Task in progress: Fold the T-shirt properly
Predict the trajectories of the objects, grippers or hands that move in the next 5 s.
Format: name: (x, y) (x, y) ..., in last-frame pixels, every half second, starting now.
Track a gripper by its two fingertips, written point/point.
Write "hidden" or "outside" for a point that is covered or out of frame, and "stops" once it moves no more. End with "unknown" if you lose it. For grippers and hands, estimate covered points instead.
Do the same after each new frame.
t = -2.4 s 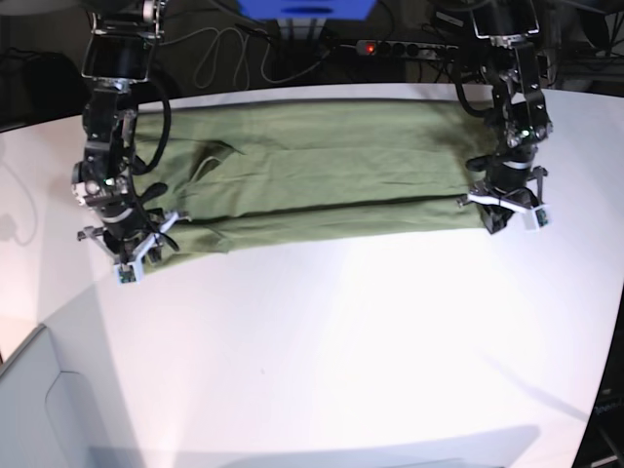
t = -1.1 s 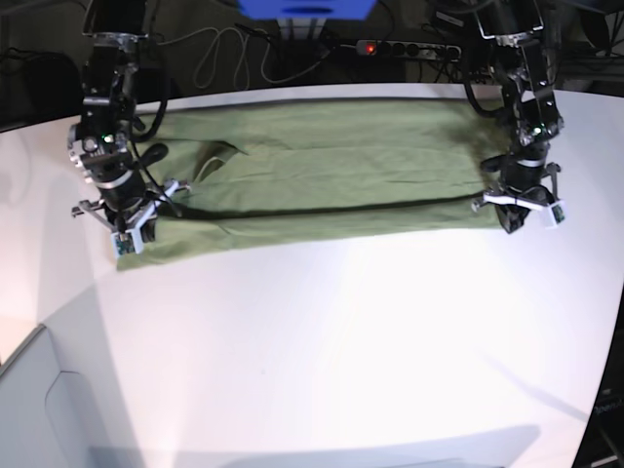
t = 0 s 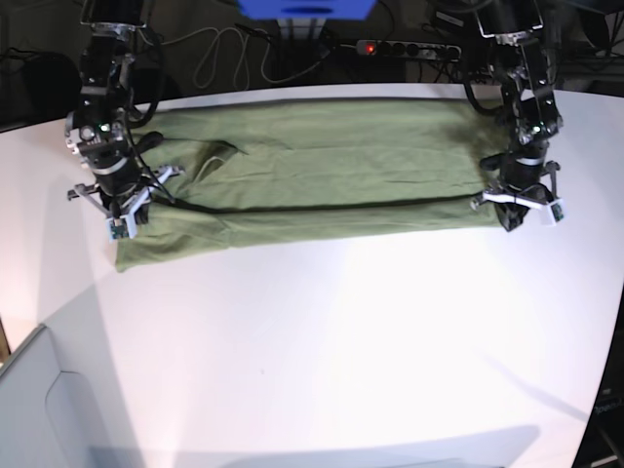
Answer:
robot's left gripper: (524, 226)/(523, 227) (523, 225)/(521, 225) (532, 228)/(518, 234) (535, 223)/(515, 231) stops
robot's right gripper: (131, 230)/(130, 230) (131, 235)/(130, 235) (145, 244)/(111, 247) (143, 255)/(110, 256) (156, 243)/(123, 250) (169, 213)/(137, 223) (186, 188)/(157, 207) (187, 202)/(157, 222) (200, 237)/(199, 237) (221, 206)/(221, 207) (206, 252)/(205, 253)

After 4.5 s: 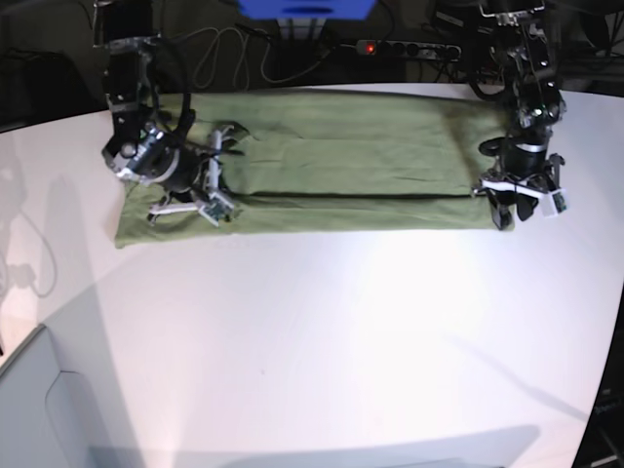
robot's left gripper: (534, 218)/(515, 227) (535, 219)/(515, 227) (535, 219)/(515, 227) (535, 218)/(515, 227) (535, 218)/(515, 227) (534, 218)/(515, 227) (534, 218)/(514, 227) (530, 217)/(510, 226) (531, 218)/(512, 226) (534, 227)/(514, 235) (535, 233)/(516, 242)
robot's right gripper: (221, 206)/(221, 207) (206, 252)/(205, 253) (224, 228)/(224, 228) (218, 222)/(217, 223) (206, 232)/(206, 233) (208, 212)/(207, 213) (139, 222)/(138, 223) (167, 189)/(166, 189) (173, 183)/(173, 183) (207, 205)/(206, 205) (242, 180)/(242, 181)

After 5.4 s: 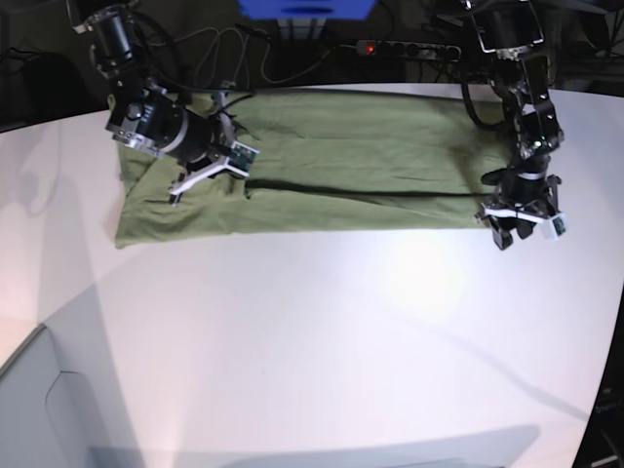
robot's left gripper: (536, 233)/(517, 243) (533, 222)/(515, 232) (527, 223)/(519, 228) (524, 220)/(523, 221) (526, 218)/(525, 218) (535, 199)/(524, 203) (572, 174)/(561, 179) (544, 208)/(532, 210) (453, 271)/(453, 271) (447, 237)/(447, 237) (455, 208)/(454, 208)
robot's right gripper: (240, 177)/(240, 178) (238, 176)/(238, 176) (238, 175)/(237, 176) (238, 175)/(237, 176) (239, 176)/(238, 176) (246, 188)/(245, 188) (321, 241)/(321, 242) (329, 242)/(328, 243) (189, 250)/(189, 251) (159, 241)/(159, 241) (161, 233)/(161, 234)

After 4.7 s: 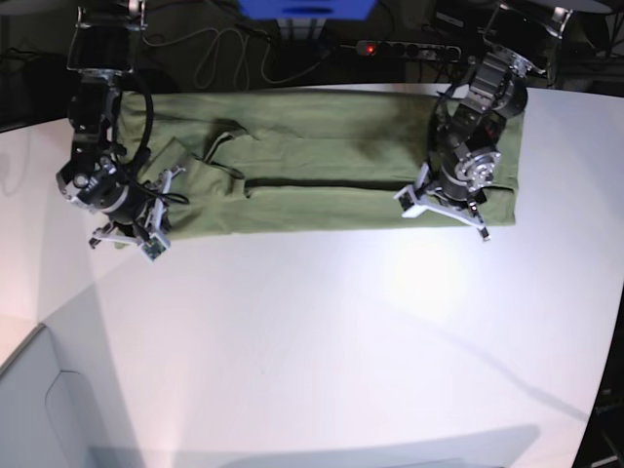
robot's left gripper: (454, 218)/(454, 218) (458, 204)/(457, 204) (429, 227)/(428, 227) (445, 198)/(445, 198) (472, 198)/(472, 198) (485, 234)/(485, 234) (466, 217)/(466, 217) (469, 202)/(469, 202) (468, 232)/(468, 232) (459, 209)/(459, 208) (460, 207)/(460, 207)
robot's right gripper: (160, 241)/(160, 241) (161, 233)/(161, 233) (162, 231)/(161, 231) (160, 228)/(159, 228) (161, 234)/(160, 234) (162, 231)/(161, 231) (162, 227)/(161, 227) (161, 235)/(161, 235) stops

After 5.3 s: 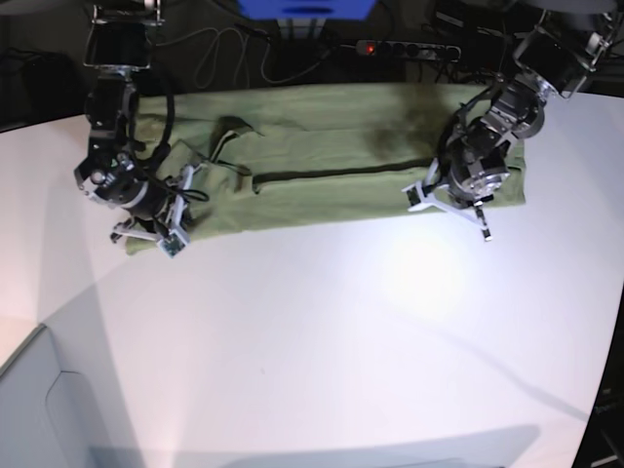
robot's left gripper: (461, 205)/(460, 204) (459, 198)/(459, 197) (459, 194)/(459, 194) (460, 193)/(460, 192) (468, 223)/(468, 223) (462, 202)/(462, 202) (466, 184)/(466, 184) (463, 184)/(463, 184) (466, 191)/(466, 191) (467, 202)/(462, 183) (467, 193)/(463, 175)
robot's right gripper: (184, 237)/(183, 237) (229, 226)/(229, 226) (224, 230)/(223, 230) (221, 230)/(221, 230) (220, 230)/(219, 230) stops

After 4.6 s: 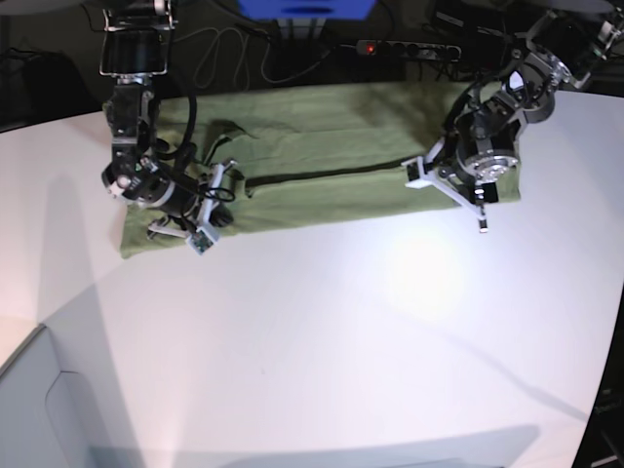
robot's left gripper: (464, 202)/(459, 183) (469, 192)/(464, 174) (460, 197)/(456, 179) (457, 189)/(457, 186) (461, 194)/(460, 193) (461, 152)/(461, 151) (460, 167)/(456, 146) (483, 196)/(474, 176) (486, 201)/(476, 183) (502, 228)/(490, 210) (551, 201)/(516, 186)
robot's right gripper: (219, 229)/(219, 230) (216, 230)/(215, 230) (216, 230)/(215, 231) (216, 230)/(215, 230) (214, 233)/(213, 233) (214, 232)/(214, 233) (215, 232)/(214, 232) (214, 232)/(214, 232) (212, 232)/(212, 233) (188, 254)/(187, 255) (149, 211)/(148, 211)

